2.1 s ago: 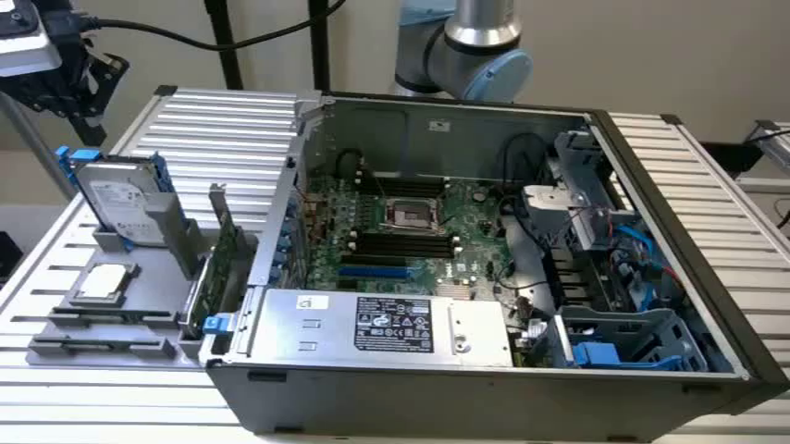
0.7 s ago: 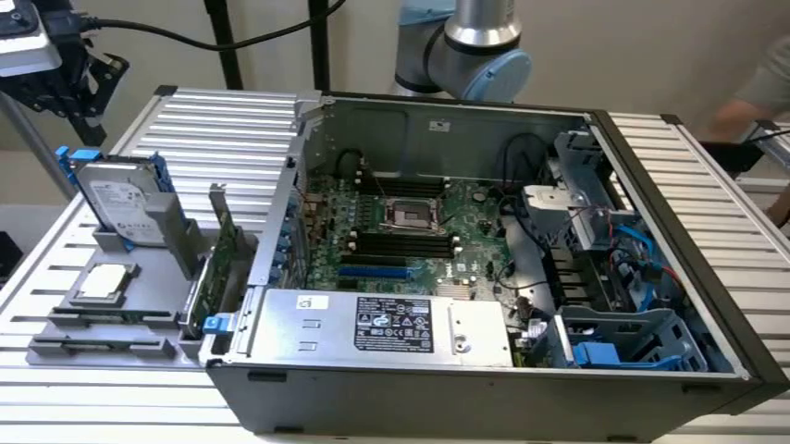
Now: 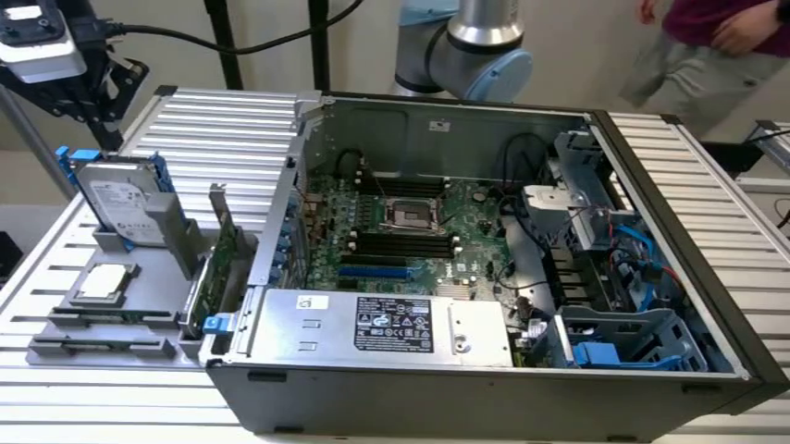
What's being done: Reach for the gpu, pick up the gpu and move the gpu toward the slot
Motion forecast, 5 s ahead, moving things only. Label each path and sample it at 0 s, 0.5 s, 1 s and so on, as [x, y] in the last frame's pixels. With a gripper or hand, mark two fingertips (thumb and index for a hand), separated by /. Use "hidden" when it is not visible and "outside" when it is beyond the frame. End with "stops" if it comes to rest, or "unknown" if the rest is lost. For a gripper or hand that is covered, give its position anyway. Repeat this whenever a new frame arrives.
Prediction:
human hand on the right: [717, 28]/[713, 44] outside outside [306, 35]/[317, 44] outside outside outside outside outside outside outside
gripper: [114, 149]/[113, 149] [129, 156]/[129, 156] [138, 167]/[138, 167] [145, 178]/[144, 178] [151, 190]/[150, 190] [160, 201]/[159, 201] [176, 210]/[176, 210] [187, 213]/[187, 213] [187, 213]/[187, 213] [187, 213]/[187, 213] [194, 213]/[180, 213]

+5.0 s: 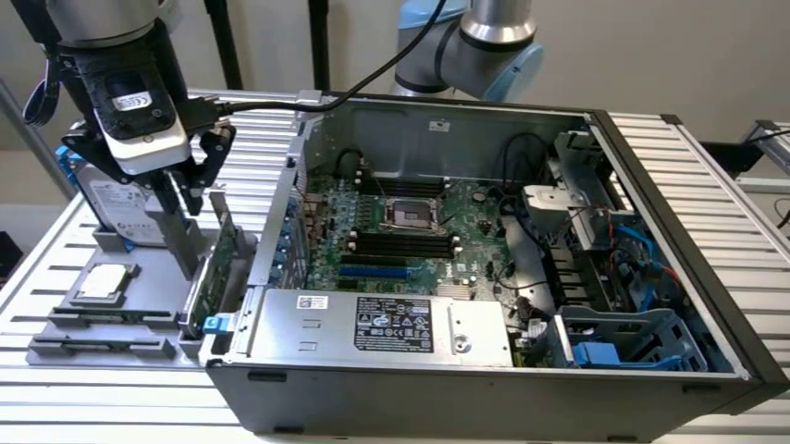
gripper: [194, 213]/[180, 213] [194, 216]/[173, 215] [192, 222]/[171, 222] [198, 227]/[168, 227] [200, 233]/[171, 233] [202, 239]/[173, 239] [204, 244]/[176, 245] [206, 250]/[178, 250] [208, 255]/[181, 256] [210, 261]/[183, 261] [213, 265]/[187, 266]

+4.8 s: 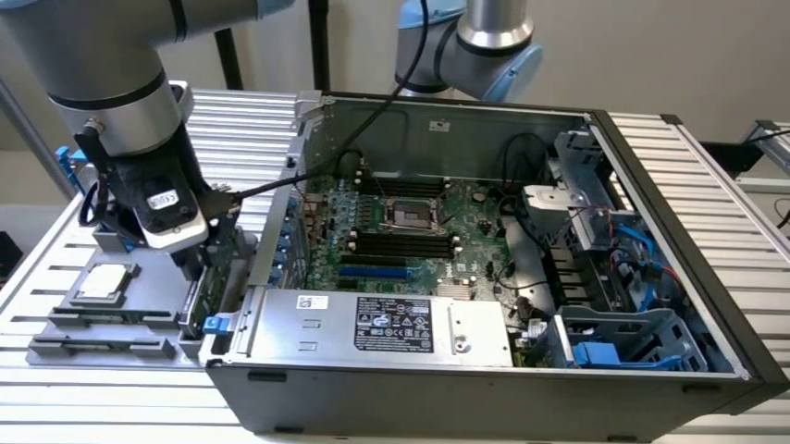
gripper: [212, 263]/[185, 264] [215, 268]/[189, 268] [217, 272]/[191, 273] [219, 273]/[193, 273] stops

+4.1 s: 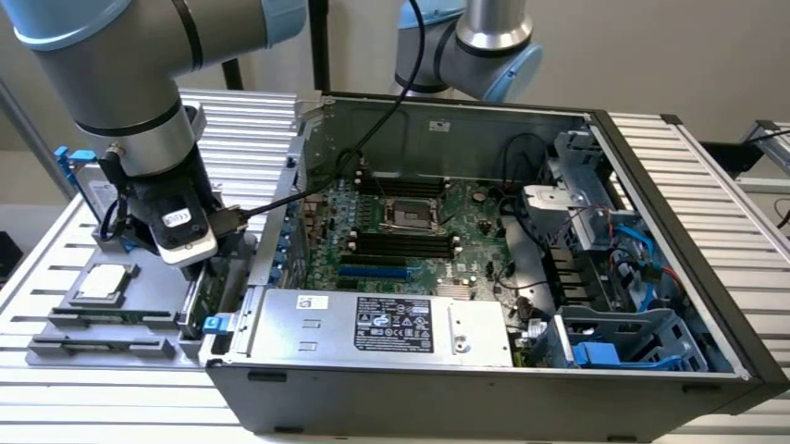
green graphics card: [211, 275] [208, 273] [206, 270] [203, 268] [200, 266] [196, 257] [191, 247] [186, 236] [192, 222] [200, 207] [214, 193]
gripper: [214, 273]/[199, 273] [214, 273]/[199, 273] [213, 271]/[198, 271] [211, 267]/[197, 267] [208, 259]/[193, 258] [202, 246]/[187, 246] [197, 233]/[181, 232] [193, 218]/[176, 218] [193, 203]/[176, 202] [205, 186]/[187, 186] [223, 169]/[204, 168]

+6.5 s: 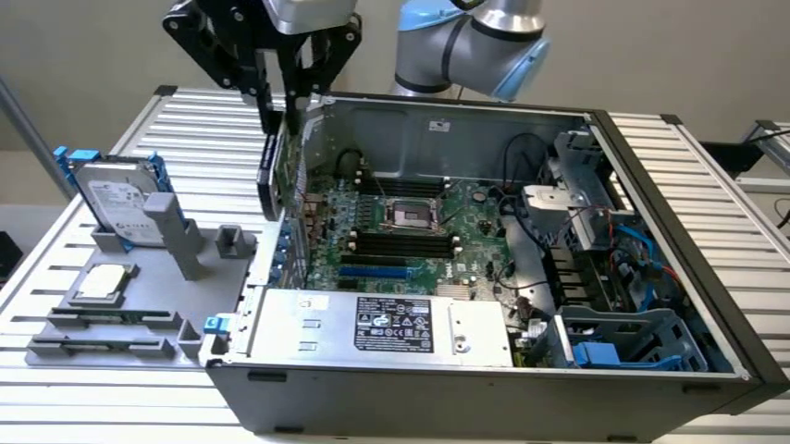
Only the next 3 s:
green graphics card: [280, 164] [307, 166] [334, 168] [361, 171] [388, 175] [410, 179] [427, 181]
gripper: [296, 133]/[276, 132] [323, 133]/[303, 132] [349, 135]/[330, 134] [375, 139]/[356, 138] [399, 145]/[381, 144] [422, 150]/[405, 149] [445, 155]/[428, 154]

